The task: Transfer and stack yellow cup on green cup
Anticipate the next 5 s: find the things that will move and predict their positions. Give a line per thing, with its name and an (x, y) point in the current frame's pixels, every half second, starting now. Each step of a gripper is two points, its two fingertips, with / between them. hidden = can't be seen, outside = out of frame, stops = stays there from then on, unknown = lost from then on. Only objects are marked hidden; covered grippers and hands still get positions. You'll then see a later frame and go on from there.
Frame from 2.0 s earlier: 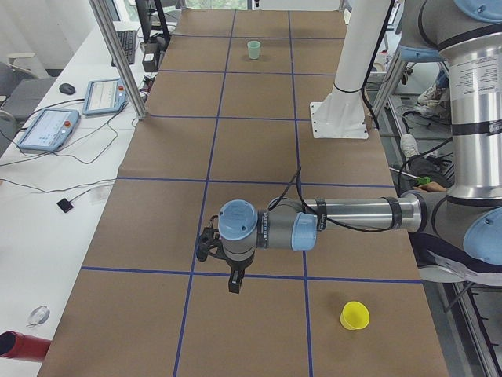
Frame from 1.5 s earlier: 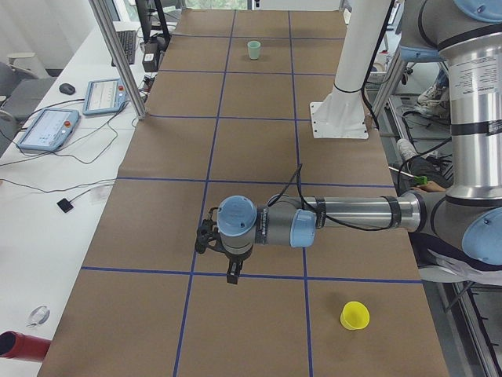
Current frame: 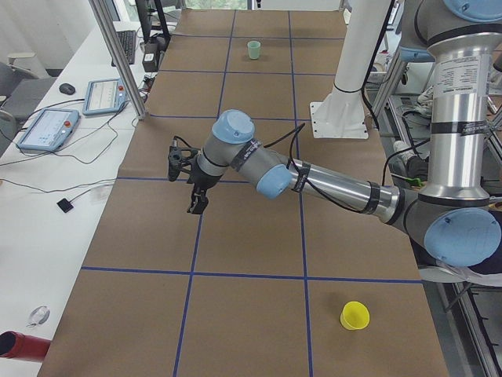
robot's left gripper: (190, 211)/(191, 185) (195, 230)/(183, 211) (232, 246)/(208, 240) (280, 249)/(254, 258) (314, 253)/(295, 273) (327, 263)/(314, 287) (340, 286)/(328, 311) (340, 295)/(328, 320) (348, 304)/(336, 330) (351, 303)/(341, 330) (354, 303)/(346, 331)

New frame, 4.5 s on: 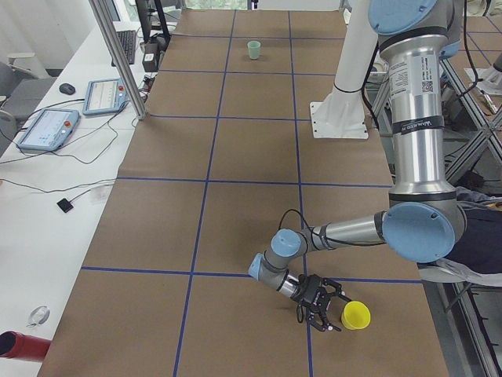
yellow cup: (355, 316) (356, 316) (356, 316) (356, 316) (358, 318) (359, 320) (360, 327) (361, 343) hidden hidden hidden
robot's left gripper: (351, 303)/(341, 330) (354, 303)/(346, 331) (355, 302)/(349, 330) (359, 304)/(353, 332) (361, 307)/(356, 334) (363, 311)/(359, 332) (369, 317)/(363, 338) (369, 343)/(358, 364) outside outside outside

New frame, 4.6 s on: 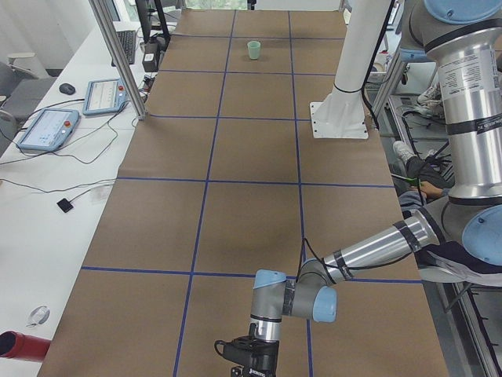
yellow cup: hidden hidden hidden (127, 209) (169, 152) (210, 95) (232, 69) (236, 71) (241, 72) stops
robot's left gripper: outside outside (132, 318)/(128, 295) (111, 213)/(118, 194) (138, 126)/(151, 115) (200, 79)/(213, 72) (233, 69)/(247, 66) (235, 71)/(249, 69) stops
robot's right gripper: (254, 13)/(251, 7) (253, 13)/(249, 7) (253, 13)/(249, 6) (248, 12)/(243, 6) (247, 12)/(242, 6) (242, 9)/(237, 4) (223, 4)/(219, 3) (218, 21)/(218, 23) (229, 38)/(230, 39) (238, 53)/(239, 52) (242, 67)/(242, 64)

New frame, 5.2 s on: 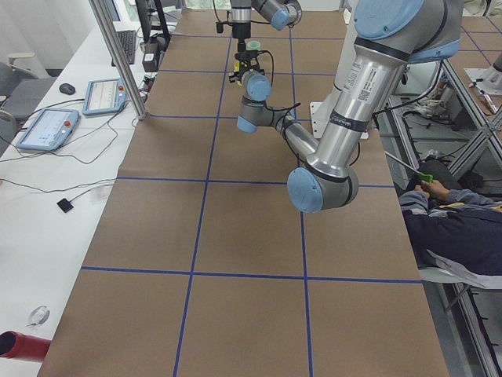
yellow cup: (242, 72) (242, 72) (242, 71) (234, 63) (224, 54) (218, 40) (217, 29) (218, 18) (226, 16) (234, 14) (242, 21)
robot's left gripper: (235, 74)/(249, 71) (236, 74)/(249, 71) (233, 75)/(253, 72) (233, 79)/(253, 75) (232, 82)/(251, 78) (224, 112)/(242, 104) (197, 165)/(211, 151) (176, 217)/(190, 201) (168, 259)/(182, 235) (185, 286)/(197, 257) (208, 279)/(217, 250)
robot's right gripper: (242, 72)/(242, 68) (245, 77)/(244, 74) (244, 75)/(244, 75) (241, 72)/(241, 72) (226, 59)/(226, 59) (215, 42)/(215, 42) (214, 30)/(214, 29) (220, 21)/(220, 20) (227, 16)/(227, 16) (235, 18)/(235, 18) (247, 24)/(247, 24)

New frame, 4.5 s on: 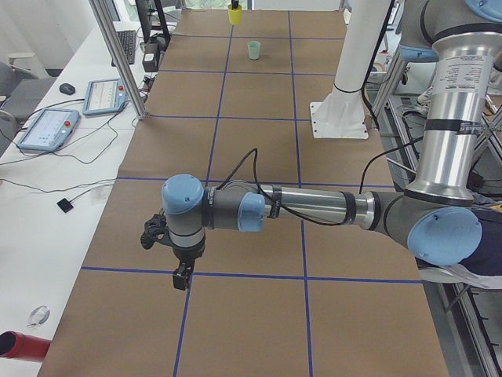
yellow cup: (235, 14) (243, 21) (251, 28) (256, 34) (254, 40) (253, 45) stops
robot's left gripper: (186, 286)/(198, 257) (208, 279)/(217, 250) (212, 276)/(221, 248) (212, 276)/(221, 247) (212, 276)/(221, 247) (212, 276)/(221, 247) (212, 276)/(221, 247) (211, 277)/(221, 248) (218, 282)/(227, 253) (228, 289)/(235, 259) (228, 287)/(235, 257)
robot's right gripper: (235, 18)/(235, 18) (247, 24)/(247, 24) (254, 36)/(254, 35) (256, 37)/(256, 36) (253, 38)/(253, 38) (253, 39)/(253, 38) (250, 39)/(249, 35) (240, 24)/(239, 18) (248, 8)/(246, 1) (257, 7)/(257, 1) (254, 6)/outside

